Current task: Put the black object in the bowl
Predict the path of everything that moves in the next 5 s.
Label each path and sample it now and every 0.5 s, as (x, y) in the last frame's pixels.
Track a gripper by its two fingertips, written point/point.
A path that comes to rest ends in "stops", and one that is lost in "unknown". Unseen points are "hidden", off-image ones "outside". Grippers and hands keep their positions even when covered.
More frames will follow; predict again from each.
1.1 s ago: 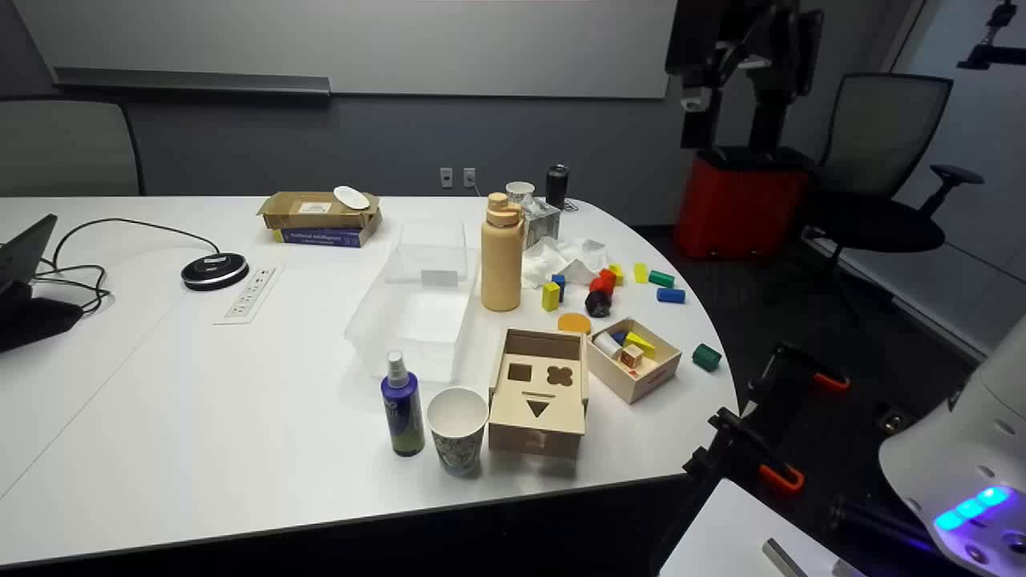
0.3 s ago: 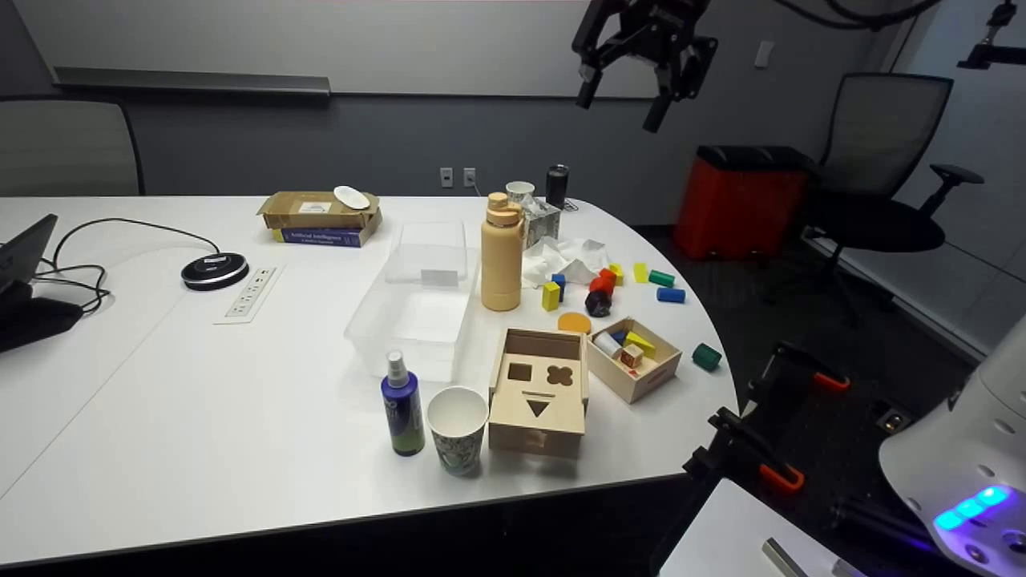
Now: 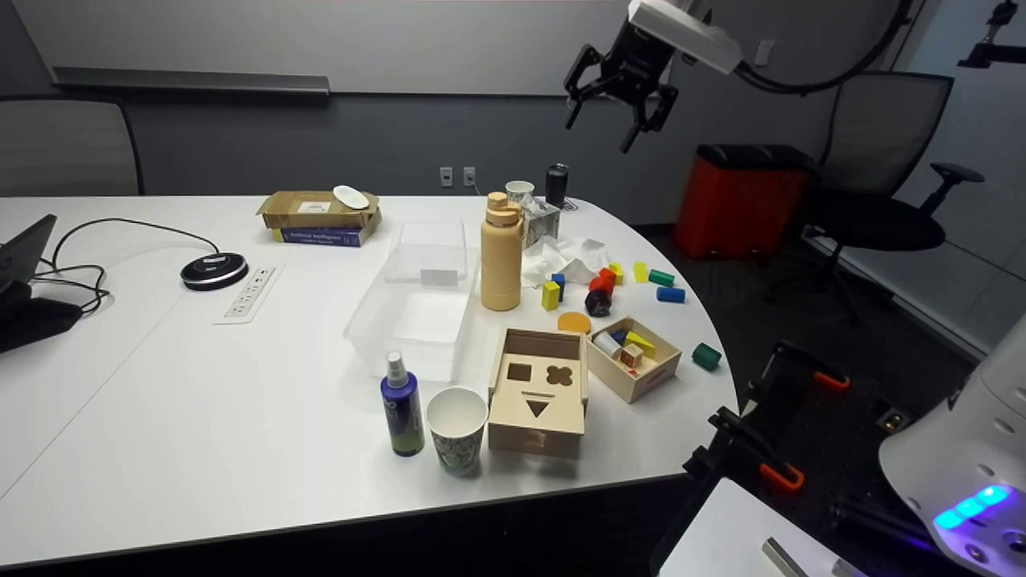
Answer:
small black object: (598, 303) (598, 303) (598, 303) (598, 303) (598, 303) (598, 303) (588, 295) (567, 278) (512, 268) (456, 268) (448, 287)
gripper: (620, 151)/(570, 129) (611, 208)/(569, 190) (613, 257)/(574, 244) (617, 282)/(579, 271) (619, 295)/(583, 286) (618, 312)/(586, 303) (602, 305)/(586, 300) (578, 285)/(563, 282) (517, 267)/(497, 264) (462, 278)/(442, 276) (459, 298)/(441, 296)

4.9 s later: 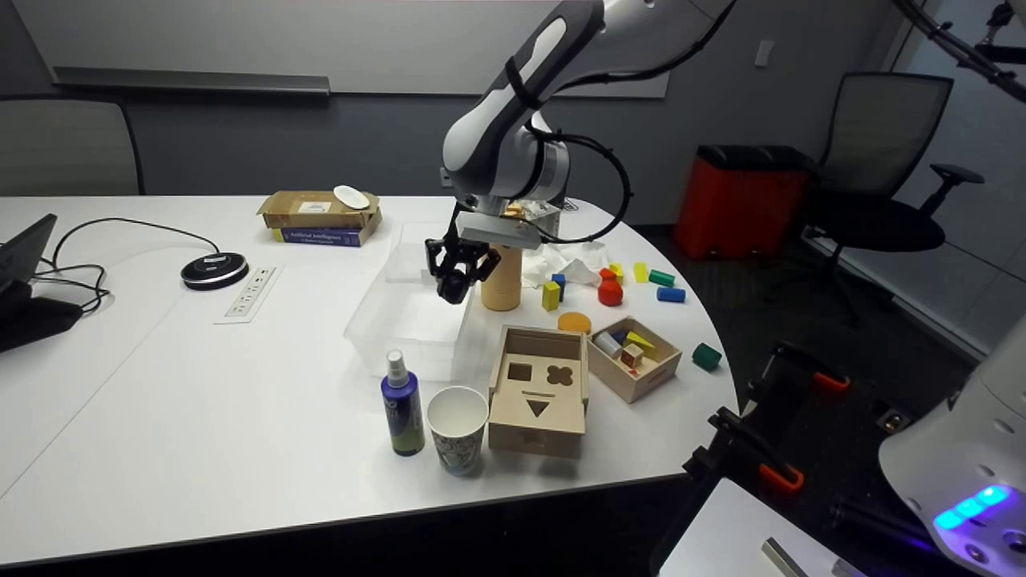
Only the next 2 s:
small black object: (452, 287) (437, 287) (428, 330) stops
gripper: (460, 295)/(442, 294) (445, 296)/(427, 294) (449, 292)/(411, 287) (432, 272)/(385, 267) (471, 217)/(419, 216)

